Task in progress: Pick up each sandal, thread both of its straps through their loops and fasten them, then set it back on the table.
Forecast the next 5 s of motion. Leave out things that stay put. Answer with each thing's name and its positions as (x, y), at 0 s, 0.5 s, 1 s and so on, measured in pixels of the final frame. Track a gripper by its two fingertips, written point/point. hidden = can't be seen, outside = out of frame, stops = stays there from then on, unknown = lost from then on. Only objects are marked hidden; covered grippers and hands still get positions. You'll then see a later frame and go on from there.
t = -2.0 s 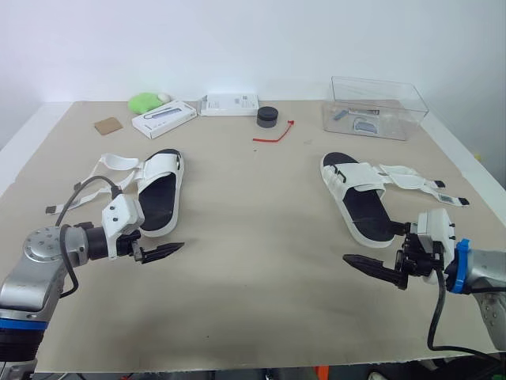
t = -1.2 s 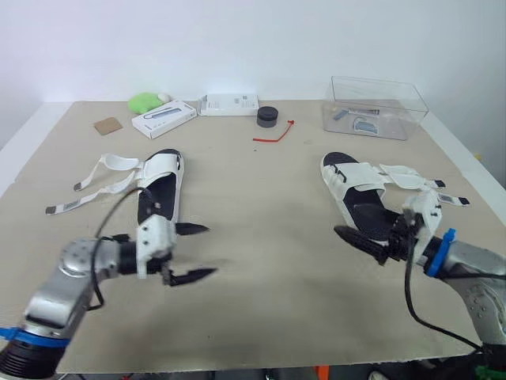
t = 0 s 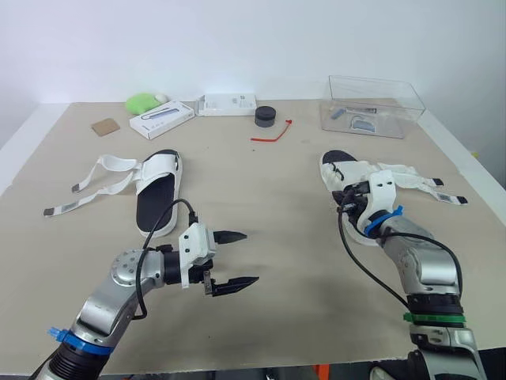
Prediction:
white sandal with black insole: (361, 195) (326, 198) (286, 253) (280, 248) (279, 246) (280, 246) (280, 246) (279, 246) (279, 245) (278, 243) (277, 240)
left gripper: (247, 236)/(259, 278) (236, 236)/(247, 277) (227, 228)/(235, 271) (227, 231)/(233, 274) (227, 231)/(232, 268) (230, 238)/(233, 263) (232, 244)/(234, 261) (235, 250)/(236, 259) (236, 253)/(236, 257) (235, 251)/(235, 255) (233, 249)/(233, 253)
right gripper: (332, 193)/(348, 186) (308, 207)/(319, 197) (296, 283)/(304, 262) (291, 273)/(300, 257) (298, 271)/(299, 246) (302, 259)/(293, 226) (287, 228)/(283, 209) (272, 196)/(272, 192) (264, 184)/(266, 187) (267, 200)/(267, 201) (270, 215)/(268, 214)

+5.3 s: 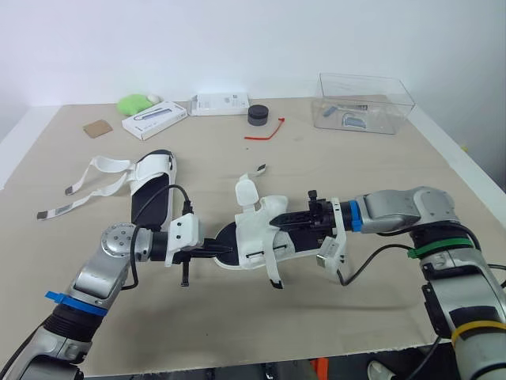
right gripper: (271, 225)/(269, 222) (298, 231)/(295, 198) (289, 302)/(291, 267) (264, 283)/(281, 261) (261, 273)/(270, 264) (262, 256)/(265, 259) (275, 226)/(278, 228) (277, 233)/(280, 235) (279, 241)/(282, 242) (280, 246)/(282, 247) (276, 241)/(279, 243)

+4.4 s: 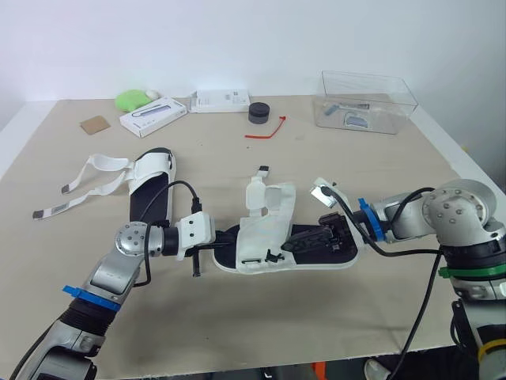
white sandal with black insole: (281, 245) (281, 244) (281, 243) (282, 244) (282, 245) (282, 245) (283, 245) (283, 246) (282, 245) (281, 243) (274, 231)
right gripper: (281, 247)/(283, 248) (277, 242)/(279, 244) (273, 238)/(276, 240) (270, 236)/(273, 238) (271, 243)/(273, 244) (267, 248)/(270, 249) (267, 251)/(270, 252) (267, 254)/(270, 255) (267, 265)/(272, 260) (269, 282)/(277, 268) (277, 277)/(286, 261)

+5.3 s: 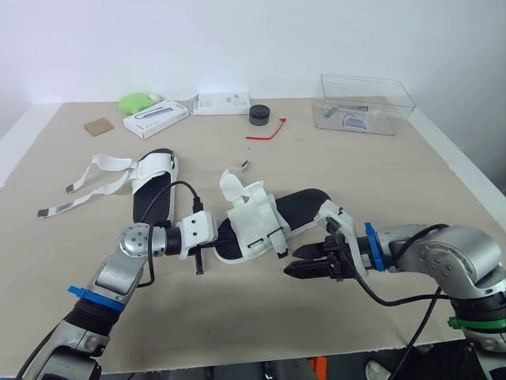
white sandal with black insole: (270, 222) (268, 220) (272, 226) (273, 228) (272, 231) (275, 232) stops
left gripper: (234, 237)/(234, 241) (230, 226)/(230, 231) (231, 226)/(231, 231) (232, 230)/(232, 234) (232, 239)/(232, 244) (230, 235)/(230, 240) (232, 228)/(232, 233) stops
right gripper: (283, 271)/(292, 254) (274, 254)/(283, 239) (275, 274)/(277, 272) (285, 312)/(287, 309) (289, 318)/(294, 304) (303, 295)/(308, 255) (293, 277)/(279, 249) (274, 270)/(268, 262) (269, 250)/(268, 245) (267, 225)/(269, 221) (270, 213)/(273, 210)

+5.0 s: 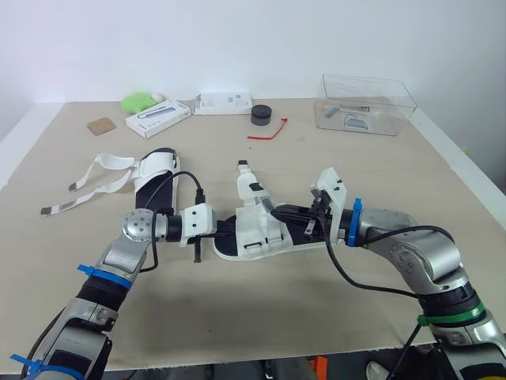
white sandal with black insole: (276, 231) (276, 231) (277, 231) (276, 231) (275, 231) (274, 232) (276, 237) (276, 251) (280, 253) stops
right gripper: (270, 213)/(273, 210) (270, 217)/(285, 195) (266, 203)/(279, 184) (269, 193)/(271, 190) (259, 203)/(262, 200) (264, 213)/(272, 205) (285, 234)/(303, 211) (282, 243)/(293, 222) (283, 188)/(291, 194) (250, 172)/(262, 187) (251, 166)/(254, 169)

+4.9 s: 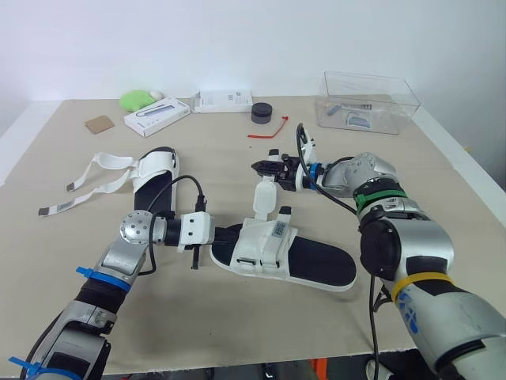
right gripper: (251, 165)/(255, 169) (247, 168)/(250, 165) (245, 218)/(243, 216) (261, 222)/(251, 197) (257, 242)/(261, 219) (231, 255)/(247, 238) (219, 258)/(235, 241) (224, 251)/(230, 247) (227, 248)/(230, 247) (242, 235)/(245, 236) (253, 248)/(257, 249)

